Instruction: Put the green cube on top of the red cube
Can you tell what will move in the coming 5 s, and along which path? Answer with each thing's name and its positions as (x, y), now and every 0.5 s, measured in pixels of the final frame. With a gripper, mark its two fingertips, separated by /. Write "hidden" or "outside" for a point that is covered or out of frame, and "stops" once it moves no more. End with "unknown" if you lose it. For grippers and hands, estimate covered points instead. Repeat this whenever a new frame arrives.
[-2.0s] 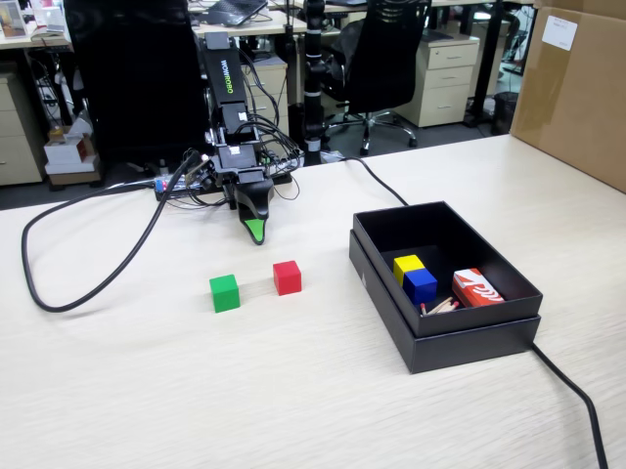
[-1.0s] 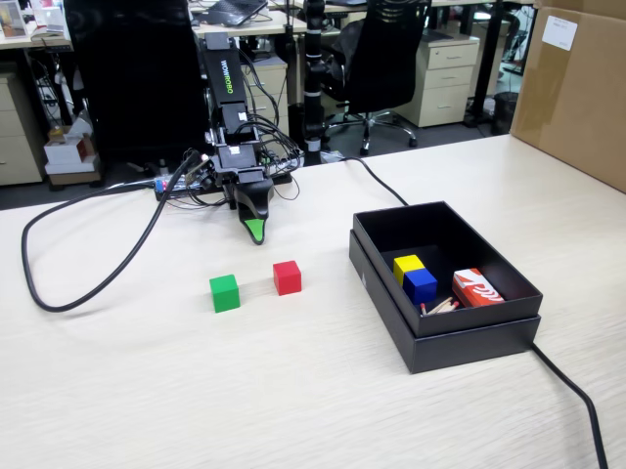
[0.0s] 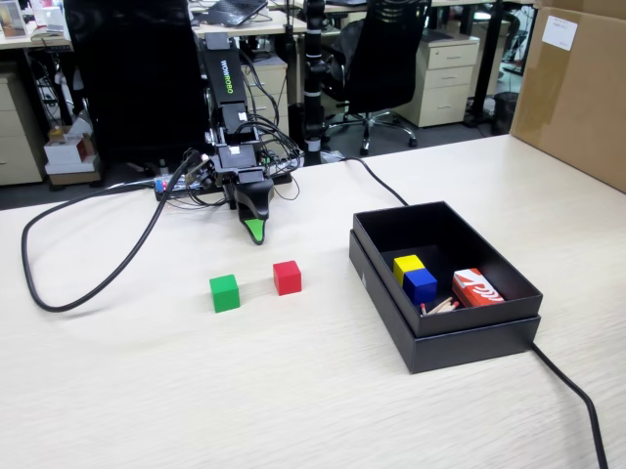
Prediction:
green cube: (225, 293) (225, 293) (225, 293) (225, 293) (225, 293) (225, 293) (225, 289) (241, 257) (273, 227) (281, 244) (282, 250)
black robot gripper: (259, 242)/(263, 217) (257, 232)/(265, 224) (245, 216)/(256, 221) (220, 243)/(231, 257) (219, 278)/(223, 300) (222, 291)/(226, 316) (223, 288)/(226, 309) (238, 257)/(242, 273) (269, 229)/(273, 243) (277, 243)/(280, 260) (279, 249)/(282, 266)

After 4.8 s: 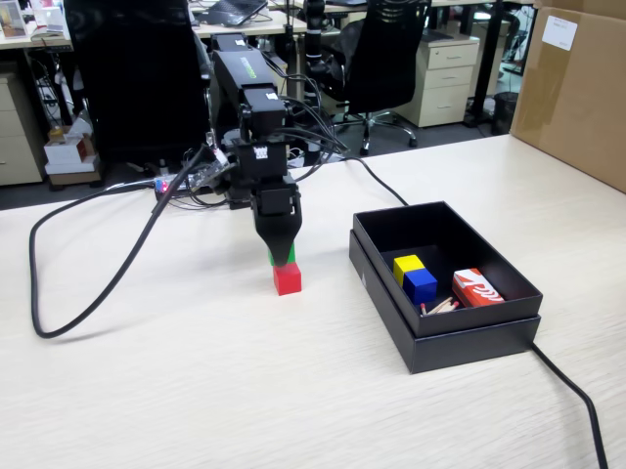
black robot gripper: (278, 248)/(281, 265) (281, 251)/(284, 268) (283, 254)/(286, 271) (284, 255)/(287, 273) (283, 255)/(289, 275) (281, 253)/(290, 277) (265, 211)/(279, 205) (254, 195)/(267, 189) (258, 221)/(270, 211) (260, 238)/(269, 221) (257, 244)/(262, 216)

